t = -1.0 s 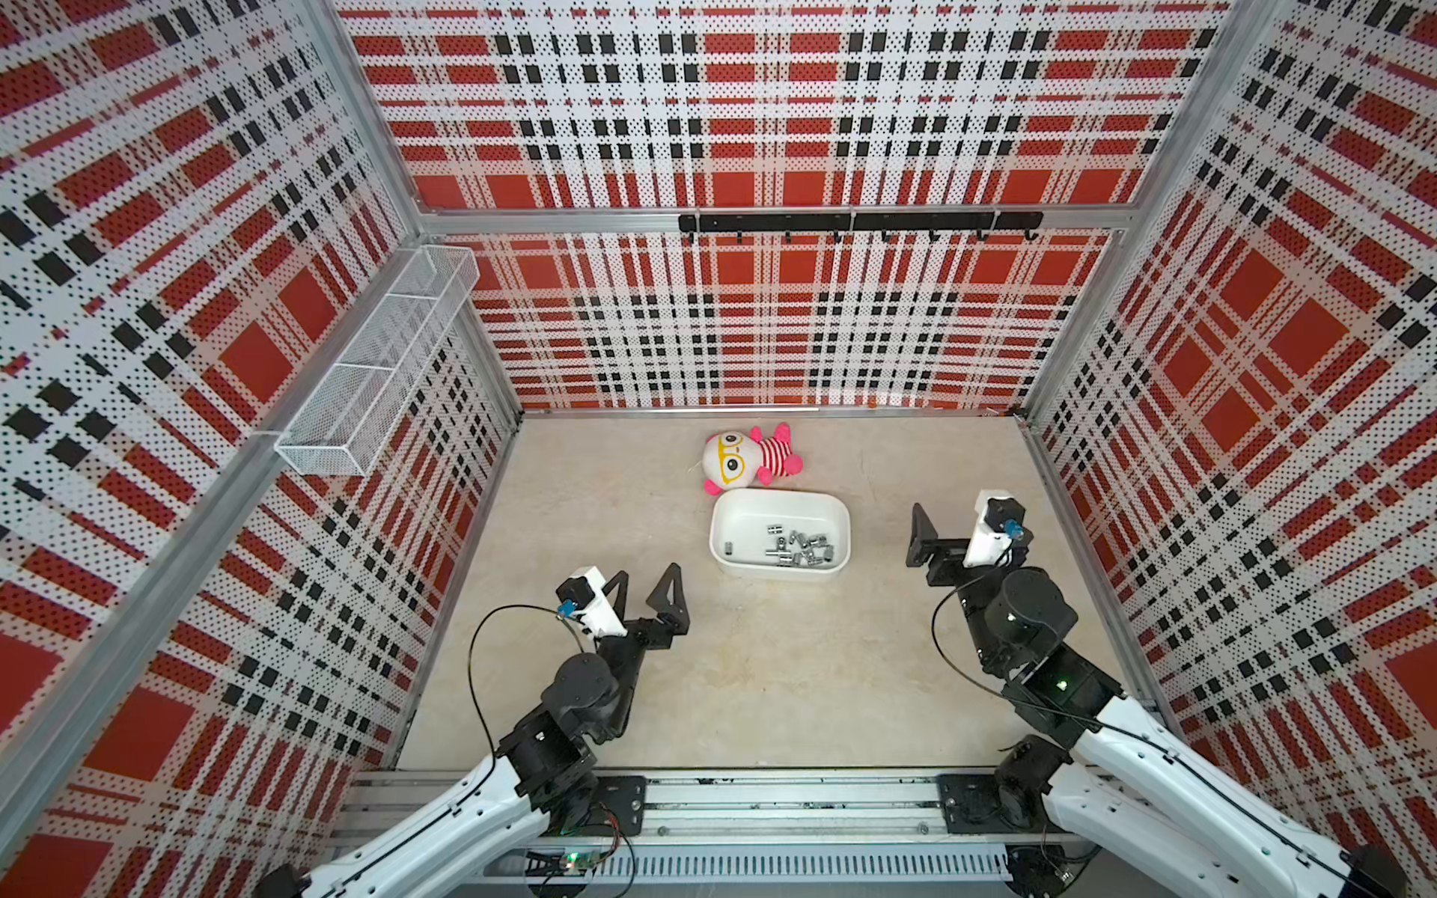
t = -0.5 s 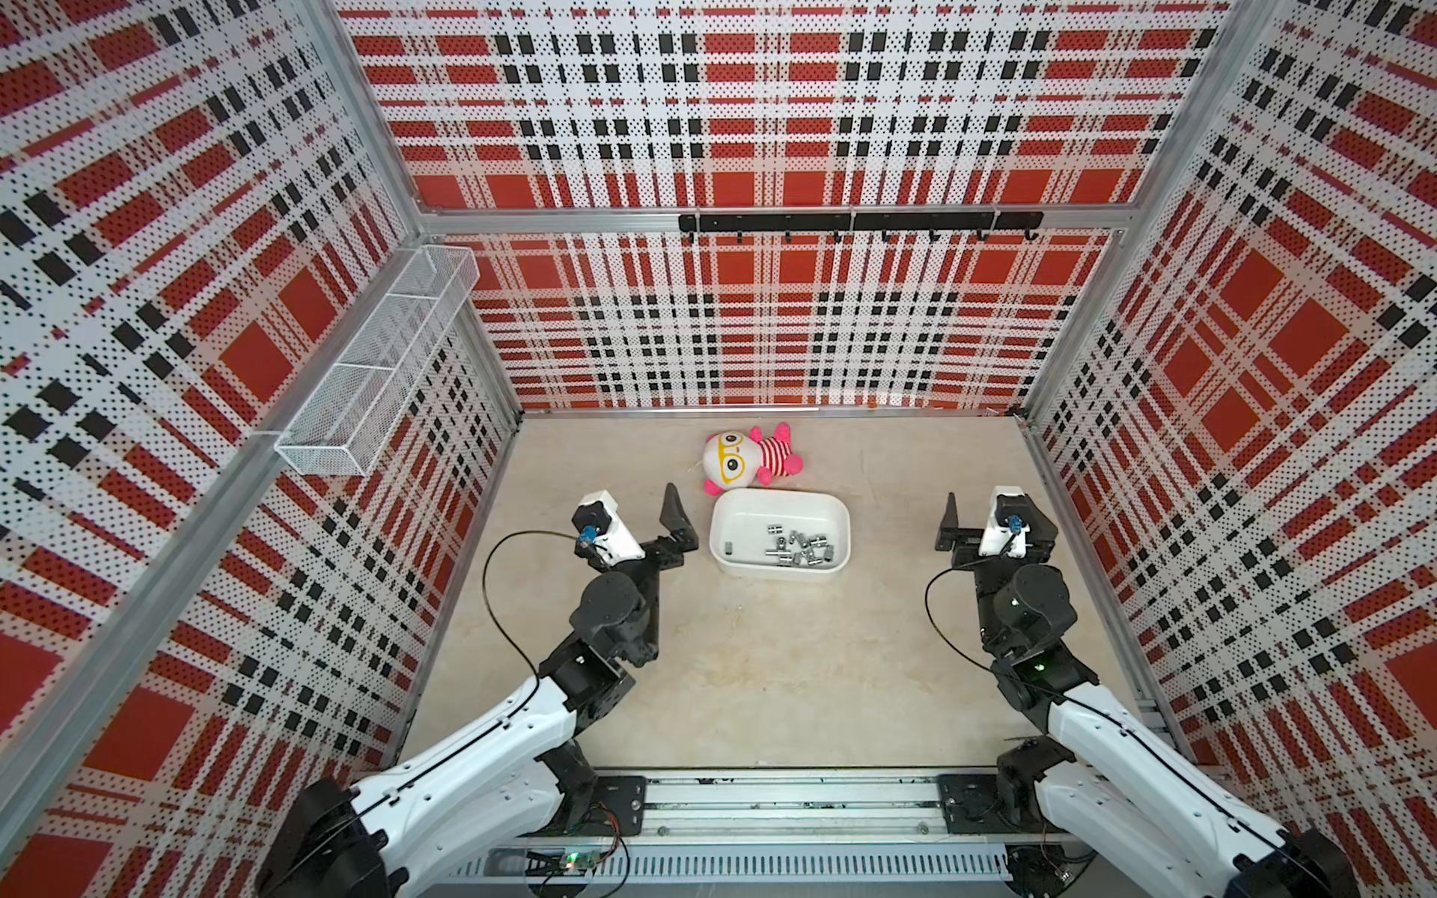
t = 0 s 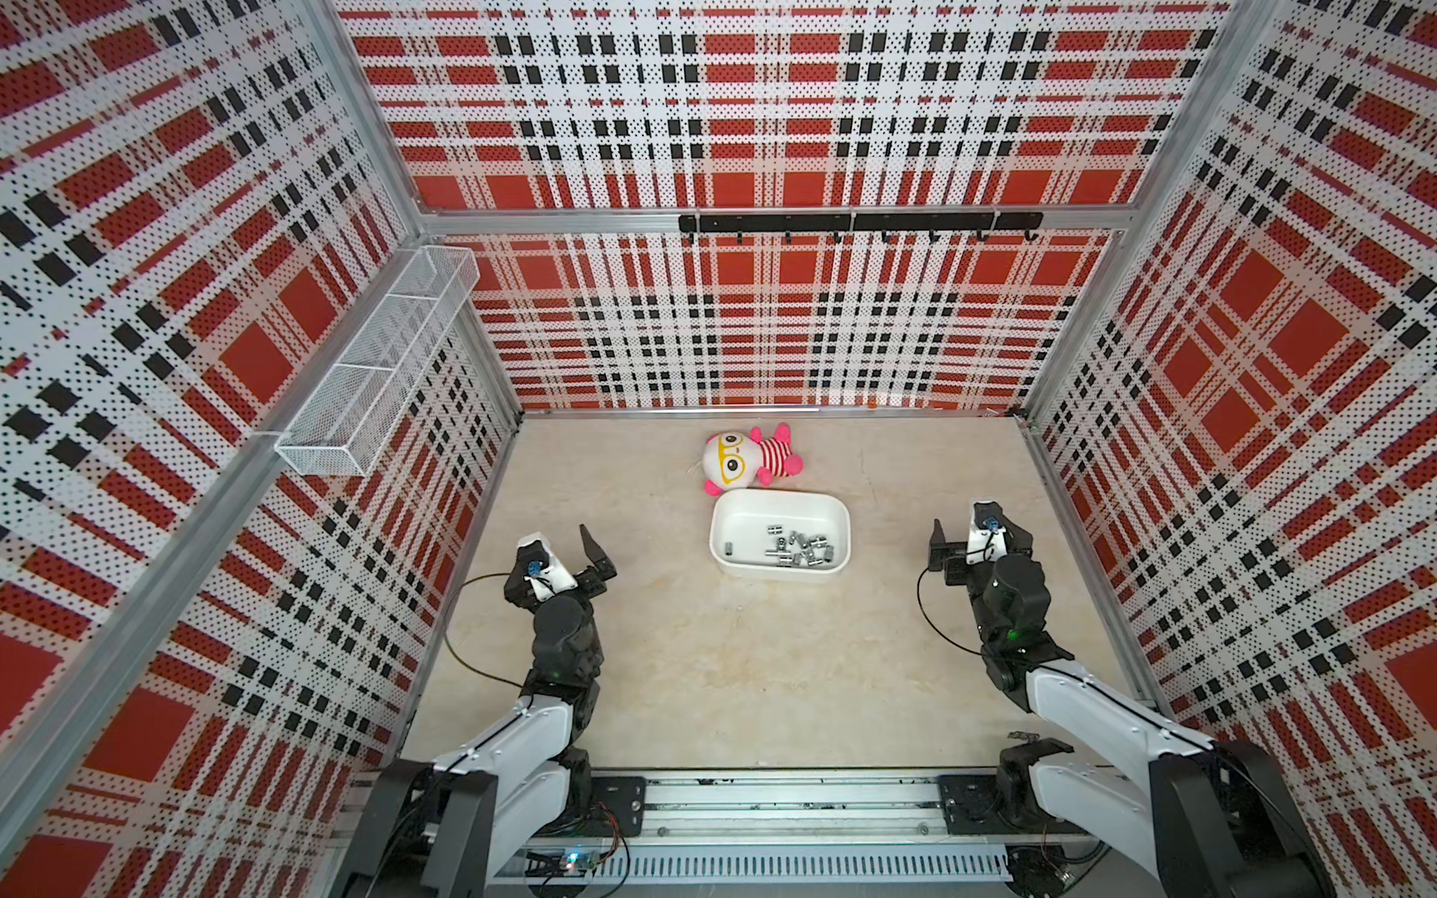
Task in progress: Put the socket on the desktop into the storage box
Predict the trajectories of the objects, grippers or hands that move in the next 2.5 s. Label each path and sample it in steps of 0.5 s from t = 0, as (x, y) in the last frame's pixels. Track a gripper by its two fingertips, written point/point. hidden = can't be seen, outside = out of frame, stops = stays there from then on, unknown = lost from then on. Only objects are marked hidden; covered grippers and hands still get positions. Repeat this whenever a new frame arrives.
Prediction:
robot's left gripper: (525, 553)/(584, 528) (527, 547)/(584, 525) (536, 540)/(593, 522) (536, 536)/(593, 518) (543, 528)/(601, 514) (549, 527)/(607, 515)

